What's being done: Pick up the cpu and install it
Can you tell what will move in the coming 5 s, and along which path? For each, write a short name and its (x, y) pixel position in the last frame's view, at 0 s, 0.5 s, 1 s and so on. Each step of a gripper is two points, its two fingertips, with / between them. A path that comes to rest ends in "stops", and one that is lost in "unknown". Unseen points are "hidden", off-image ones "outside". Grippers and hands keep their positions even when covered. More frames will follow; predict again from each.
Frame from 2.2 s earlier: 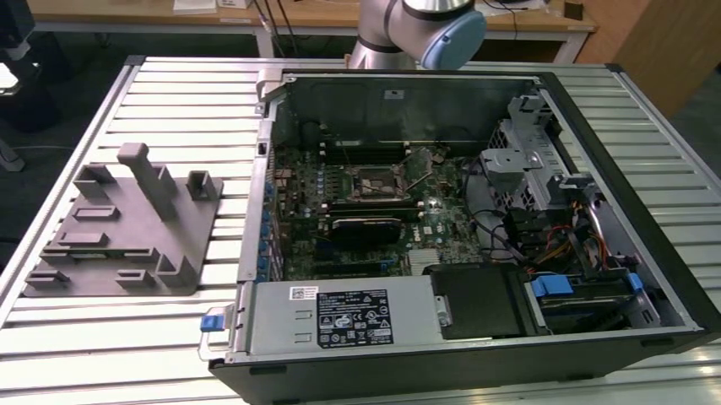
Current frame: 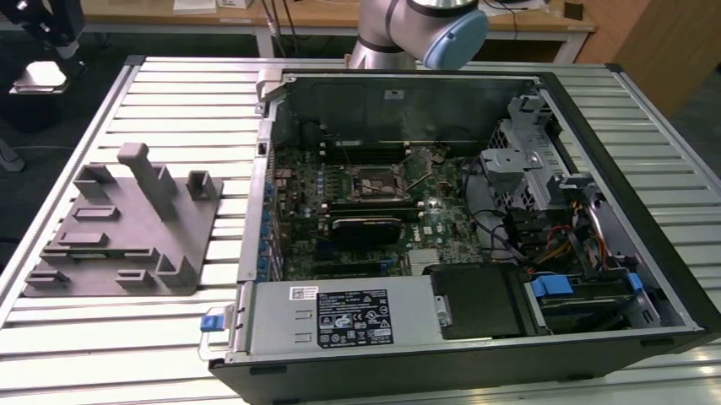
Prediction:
silver CPU chip: (42, 78) (52, 77) (61, 77) (71, 77) (82, 76) (92, 75) (103, 75) (113, 74) (122, 74) (132, 74) (142, 73)
gripper: (75, 77)/(28, 78) (84, 76)/(37, 77) (94, 76)/(47, 77) (103, 76)/(56, 77) (113, 75)/(66, 76) (123, 75)/(76, 76) (133, 75)/(87, 76) (143, 74)/(97, 75) (151, 74)/(106, 75) (161, 73)/(115, 74) (171, 73)/(126, 74)

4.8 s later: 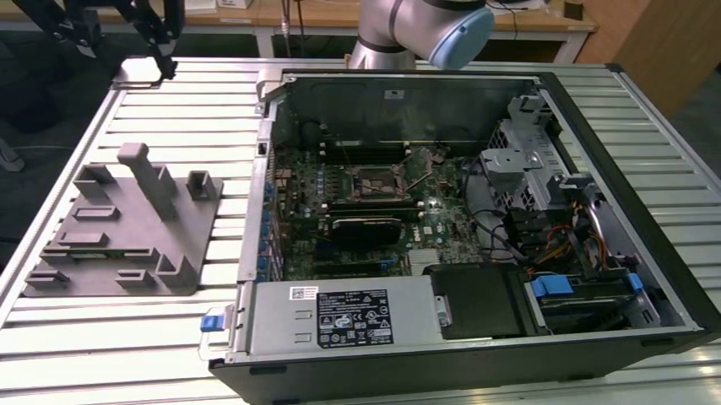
silver CPU chip: (137, 73) (150, 73) (162, 73) (176, 72) (189, 72) (207, 71) (224, 70) (238, 69) (251, 69) (265, 68) (279, 67)
gripper: (167, 73)/(121, 74) (177, 73)/(132, 74) (190, 72)/(145, 73) (203, 72)/(158, 73) (216, 71)/(171, 72) (231, 71)/(187, 72) (249, 70)/(205, 71) (262, 70)/(219, 71) (275, 69)/(231, 70) (288, 68)/(245, 69) (302, 68)/(260, 69)

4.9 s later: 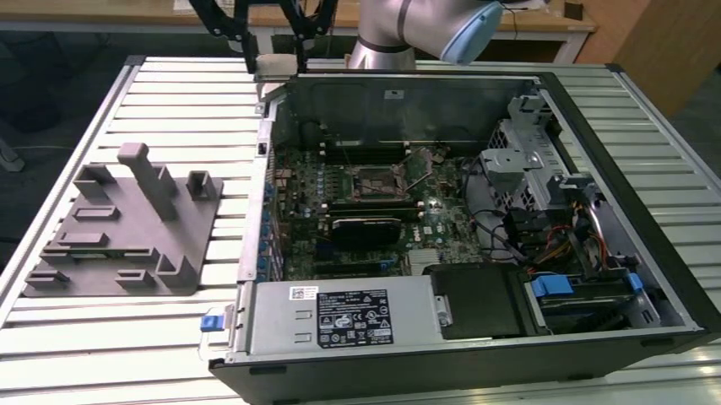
silver CPU chip: (276, 68) (293, 67) (310, 66) (329, 66) (343, 67) (353, 70) (363, 73) (368, 80) (374, 87) (379, 93) (379, 101)
gripper: (299, 68)/(257, 69) (314, 67)/(272, 68) (332, 67)/(290, 68) (349, 67)/(308, 67) (369, 66)/(328, 67) (378, 68)/(337, 69) (382, 75)/(342, 76) (386, 82)/(348, 83) (392, 88)/(354, 89) (396, 95)/(359, 96) (396, 103)/(360, 104)

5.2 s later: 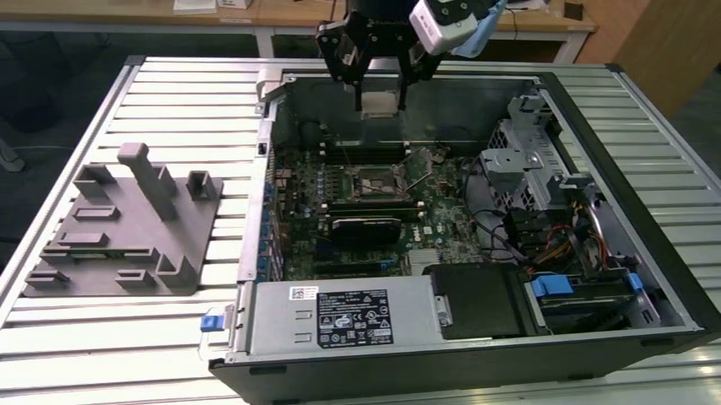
silver CPU chip: (380, 105) (379, 109) (378, 115) (377, 121) (377, 124) (377, 126) (376, 128) (376, 131) (375, 136) (375, 141) (376, 145)
gripper: (396, 105)/(360, 106) (395, 111)/(359, 112) (394, 117)/(359, 118) (394, 122)/(359, 123) (393, 126)/(359, 127) (392, 127)/(359, 128) (391, 129)/(358, 130) (390, 132)/(358, 133) (389, 136)/(358, 137) (389, 141)/(358, 142) (391, 146)/(361, 147)

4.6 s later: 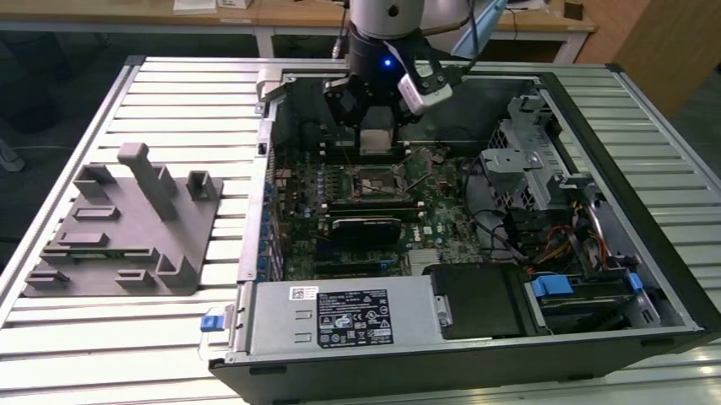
gripper: (390, 142)/(359, 143) (391, 147)/(361, 148) (392, 151)/(362, 152) (392, 154)/(362, 155) stops

